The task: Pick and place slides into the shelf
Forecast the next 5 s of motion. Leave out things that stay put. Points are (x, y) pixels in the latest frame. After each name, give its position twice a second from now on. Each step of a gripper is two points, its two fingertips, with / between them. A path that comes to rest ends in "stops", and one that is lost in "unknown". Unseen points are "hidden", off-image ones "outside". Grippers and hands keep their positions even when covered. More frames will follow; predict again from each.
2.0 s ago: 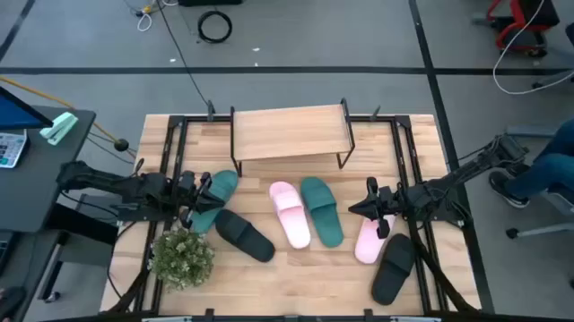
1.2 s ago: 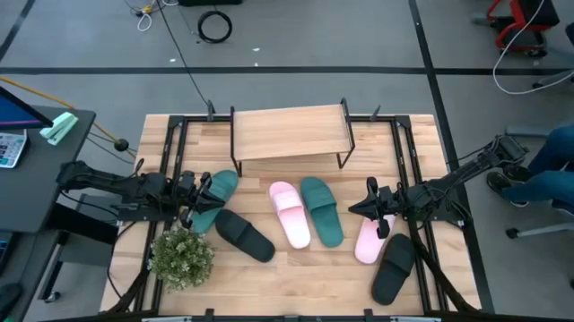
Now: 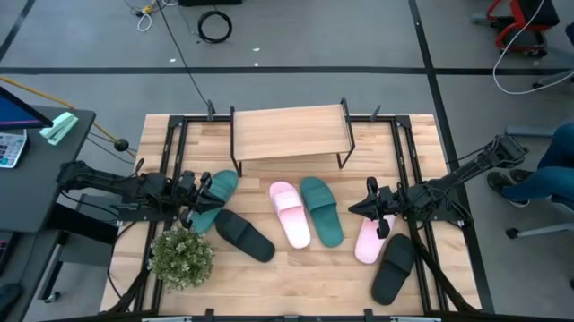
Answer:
pink slide sandal: (290, 215) (290, 215) (290, 215) (290, 215) (290, 215) (290, 215) (290, 215) (289, 211) (289, 206) (303, 166) (320, 133)
robot's left gripper: (224, 203)/(224, 205) (220, 197)/(219, 200) (233, 170)/(233, 185) (244, 177)/(244, 189) (256, 186)/(255, 199) (258, 179)/(259, 192) stops
robot's right gripper: (348, 210)/(348, 209) (348, 210)/(348, 209) (349, 209)/(349, 207) (348, 207)/(348, 206) (338, 200)/(338, 193) (301, 212)/(300, 201) (287, 215)/(285, 204) (287, 197)/(288, 187) (288, 193)/(288, 192) (310, 155)/(310, 154) (328, 118)/(328, 117)

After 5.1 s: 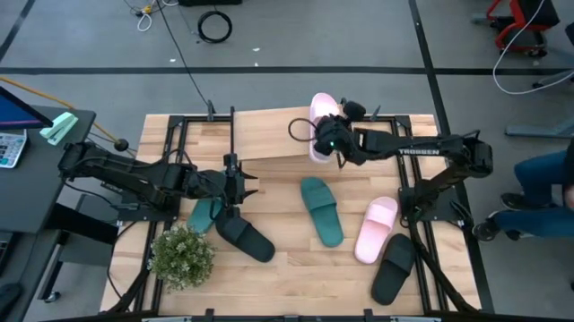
pink slide sandal: (324, 128) (331, 128) (337, 128) (340, 126) (342, 125) stops
small wooden shelf: (291, 133) (294, 133) (297, 132) (300, 131) stops
robot's right gripper: (330, 115)/(330, 115) (338, 116)/(338, 116) (343, 112)/(343, 111) (347, 109)/(348, 108) (348, 110)/(350, 104) (352, 108)/(354, 100) (347, 113)/(348, 105) (347, 175)/(350, 167) (360, 244)/(359, 235) (369, 244)/(371, 236) (377, 227)/(381, 220)

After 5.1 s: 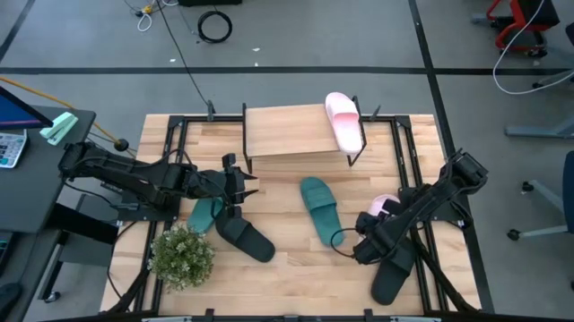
pink slide sandal: (377, 227) (377, 224) (377, 224) (377, 224) (377, 224) (376, 224) (370, 226) (349, 211) (321, 165) (317, 128) (315, 122)
robot's right gripper: (380, 226)/(383, 219) (372, 219)/(373, 218) (331, 205)/(331, 204) (369, 220)/(370, 220) (371, 225)/(375, 218) (383, 216)/(387, 208) (384, 210)/(385, 209) (346, 202)/(346, 201) (327, 142)/(327, 142) (314, 102)/(315, 101) (317, 104)/(317, 104)

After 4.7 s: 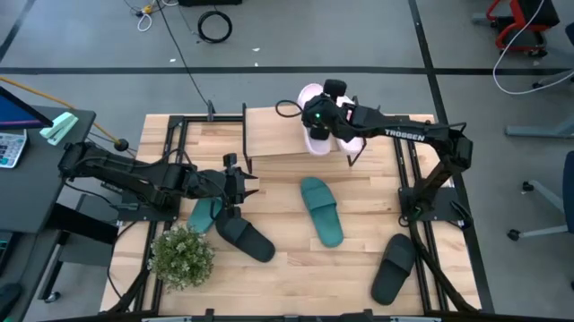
pink slide sandal: (315, 119) (316, 124) (320, 124) (325, 125) (323, 124) (323, 124) (324, 125) (325, 125) (326, 125) (323, 123) (321, 125)
robot's right gripper: (319, 100)/(320, 99) (316, 107)/(316, 106) (320, 104)/(321, 104) (325, 107)/(325, 106) (325, 107)/(327, 99) (328, 109)/(330, 101) (330, 110)/(332, 102) (330, 109)/(333, 101) (328, 111)/(331, 103) (325, 108)/(328, 102) (325, 115)/(329, 110)

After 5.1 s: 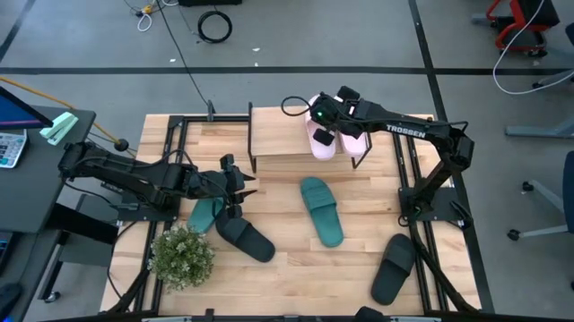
robot's left gripper: (256, 180)/(258, 190) (256, 180)/(258, 190) (256, 180)/(258, 190) (256, 179)/(258, 190) (260, 177)/(262, 189) (260, 177)/(262, 188) (260, 177)/(262, 189) (258, 180)/(258, 191) (243, 195)/(241, 206) (215, 194)/(213, 205) (214, 190)/(212, 202)
robot's right gripper: (327, 114)/(331, 108) (327, 121)/(333, 112) (324, 126)/(329, 117) (306, 133)/(310, 126) (296, 121)/(296, 120) (302, 114)/(302, 114) (308, 112)/(308, 112) (300, 123)/(301, 121) (292, 150)/(293, 146) (297, 175)/(297, 170) (297, 182)/(298, 177)

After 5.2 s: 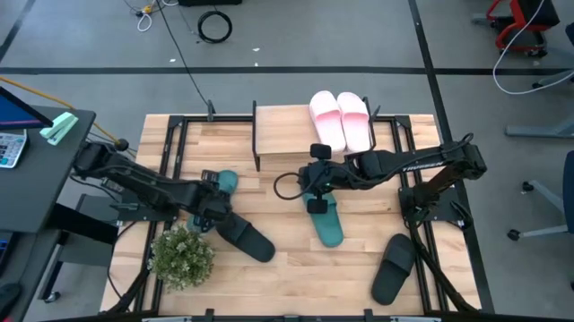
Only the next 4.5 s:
green slide sandal: (212, 202) (214, 197) (217, 193) (218, 190) (220, 190) (220, 189) (225, 203) (220, 198) (214, 193) (212, 191)
robot's left gripper: (217, 190)/(215, 202) (215, 183)/(215, 189) (217, 182)/(217, 182) (217, 174)/(217, 175) (217, 173)/(217, 174) (217, 173)/(217, 174) (222, 187)/(222, 188) (211, 181)/(214, 186) (206, 177)/(209, 185) (199, 173)/(202, 180)
robot's right gripper: (297, 182)/(298, 177) (297, 182)/(298, 177) (306, 184)/(307, 179) (323, 217)/(321, 210) (321, 216)/(319, 206) (318, 206)/(318, 196) stops

